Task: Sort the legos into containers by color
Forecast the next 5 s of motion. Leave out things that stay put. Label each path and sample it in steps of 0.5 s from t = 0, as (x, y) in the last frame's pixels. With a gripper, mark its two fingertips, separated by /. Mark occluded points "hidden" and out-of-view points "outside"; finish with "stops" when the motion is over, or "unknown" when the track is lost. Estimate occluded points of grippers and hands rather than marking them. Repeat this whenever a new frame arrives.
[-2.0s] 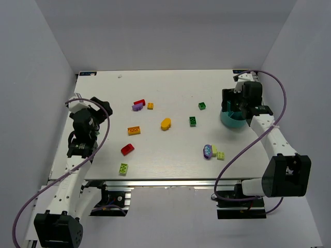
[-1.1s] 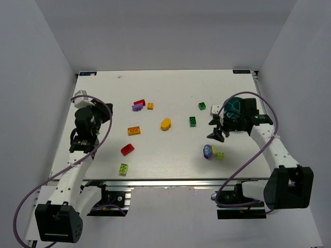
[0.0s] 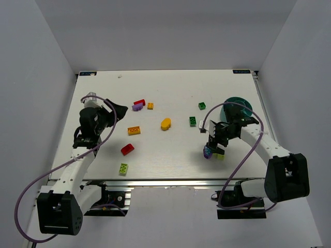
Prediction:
purple rounded lego with blue print: (208, 151) (208, 151) (207, 150) (207, 149) (194, 130) (182, 121) (178, 119) (178, 118) (173, 121) (165, 122) (165, 122)
lime green lego piece: (214, 150) (214, 150) hidden hidden hidden hidden hidden hidden (179, 121) (171, 121) (171, 121)
robot's left gripper: (117, 113)/(127, 107) (120, 115)/(129, 109) (123, 117)/(131, 111) (135, 119)/(142, 113) (159, 121)/(165, 116) (173, 118)/(179, 114) (177, 117)/(180, 115) (179, 117)/(181, 115) (172, 119)/(175, 119) (164, 118)/(167, 122) (164, 117)/(167, 121)
robot's right gripper: (210, 152)/(212, 137) (213, 159)/(212, 143) (213, 157)/(211, 142) (212, 154)/(212, 145) (200, 131)/(200, 121) (185, 125)/(186, 116) (182, 124)/(182, 115) (181, 126)/(183, 110) (185, 124)/(187, 111) (176, 123)/(173, 111) (170, 125)/(168, 115)

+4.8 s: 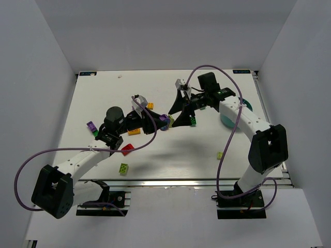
purple rounded lego with blue print: (164, 122) (165, 121) (163, 119) (163, 114) (165, 112) (164, 113) (164, 113) (165, 111) (165, 111) (163, 114) (160, 116)
lime green lego piece: (171, 121) (171, 120) (184, 114) (207, 106) (224, 106) hidden hidden (227, 111) hidden hidden hidden
robot's left gripper: (164, 117)/(167, 122) (165, 116)/(167, 121) (164, 117)/(167, 122) (163, 108)/(167, 111) (164, 108)/(167, 110) (163, 110)/(166, 113) (163, 110)/(166, 112) (163, 109)/(166, 111) (164, 107)/(167, 109) (164, 108)/(167, 109) (161, 111)/(164, 112)
robot's right gripper: (171, 125)/(168, 114) (169, 123)/(168, 118) (175, 124)/(174, 118) (207, 107)/(209, 101) (223, 108)/(224, 102) (225, 109)/(226, 103) (227, 109)/(228, 103) (226, 112)/(227, 103) (224, 104)/(229, 90) (204, 139)/(211, 129) (215, 159)/(216, 143)

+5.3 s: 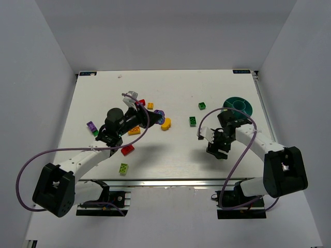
purple rounded lego with blue print: (159, 117) (159, 117) (159, 117) (159, 117) (159, 117) (162, 116) (167, 115) (172, 115) (173, 114) stops
robot's left gripper: (158, 114)/(161, 115) (158, 114)/(161, 115) (158, 114)/(161, 115) (158, 114)/(161, 115) (158, 113)/(162, 114) (158, 112)/(162, 113) (158, 112)/(162, 113) (167, 110)/(169, 112) (172, 109)/(173, 112) (173, 109)/(174, 113) (174, 108)/(176, 111)
robot's right gripper: (217, 158)/(219, 145) (219, 160)/(220, 150) (210, 138)/(212, 133) (216, 106)/(219, 101) (225, 106)/(227, 101) (225, 109)/(227, 101) (221, 107)/(226, 94) (188, 109)/(191, 99) (172, 107)/(173, 102) (178, 97)/(182, 91) (182, 106)/(181, 97)

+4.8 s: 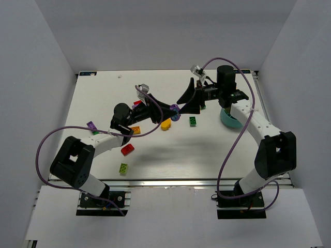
purple rounded lego with blue print: (175, 113) (175, 113) (182, 112) (222, 106) (239, 110) (240, 114) (240, 116) (241, 117) hidden hidden hidden
robot's left gripper: (175, 108)/(177, 111) (175, 108)/(177, 111) (173, 105)/(176, 110) (147, 106)/(154, 106) (131, 115)/(139, 113) (130, 118)/(138, 116) (130, 119)/(137, 117) (128, 122)/(135, 120) (120, 132)/(123, 129) (116, 146)/(127, 139) (125, 141)/(137, 140)
robot's right gripper: (178, 111)/(177, 102) (176, 110)/(175, 105) (176, 108)/(176, 105) (219, 102)/(222, 97) (237, 110)/(240, 104) (237, 115)/(238, 109) (238, 116)/(239, 109) (238, 112)/(240, 103) (198, 118)/(200, 110) (183, 128)/(187, 117) (183, 127)/(186, 115)

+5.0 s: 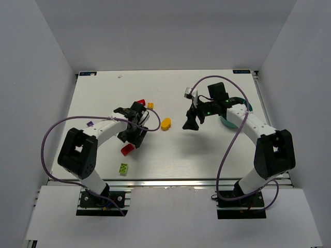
red lego brick: (127, 149) (139, 136) (150, 123) (182, 95) (216, 89) (234, 90) (237, 95) (238, 99) (238, 101) (238, 100) (235, 95)
robot's left gripper: (125, 142)/(136, 147) (125, 146)/(134, 151) (129, 144)/(134, 147) (181, 92)/(186, 94) (217, 84)/(220, 85) (236, 88)/(239, 89) (236, 93)/(239, 94) (236, 98)/(240, 99) (237, 99)/(240, 100) (237, 100)/(240, 101) (236, 96)/(240, 97)
robot's right gripper: (182, 127)/(186, 116) (182, 127)/(186, 115) (185, 122)/(189, 112) (226, 90)/(238, 83) (246, 86)/(246, 86) (249, 88)/(249, 88) (250, 90)/(250, 90) stops

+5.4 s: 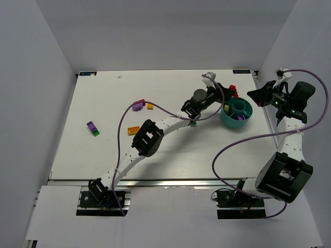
red lego brick: (233, 91) (229, 88) (230, 91) (231, 92) (232, 94) (230, 97) (230, 100) hidden hidden hidden hidden
robot's left gripper: (231, 89)/(235, 90) (227, 87)/(231, 87) (228, 89)/(232, 90) (230, 91)/(233, 92) (230, 92)/(234, 93) (228, 97)/(232, 98) (227, 97)/(233, 98) (225, 93)/(231, 94) (168, 70)/(177, 68) (124, 115)/(124, 115) (108, 139)/(119, 130)
robot's right gripper: (248, 92)/(248, 92) (248, 92)/(248, 92) (248, 92)/(248, 92) (248, 92)/(248, 92) (249, 92)/(249, 92) (249, 92)/(249, 92) (250, 92)/(250, 92) (242, 97)/(248, 94) (200, 116)/(204, 102) (170, 127)/(177, 117) (164, 155)/(155, 142)

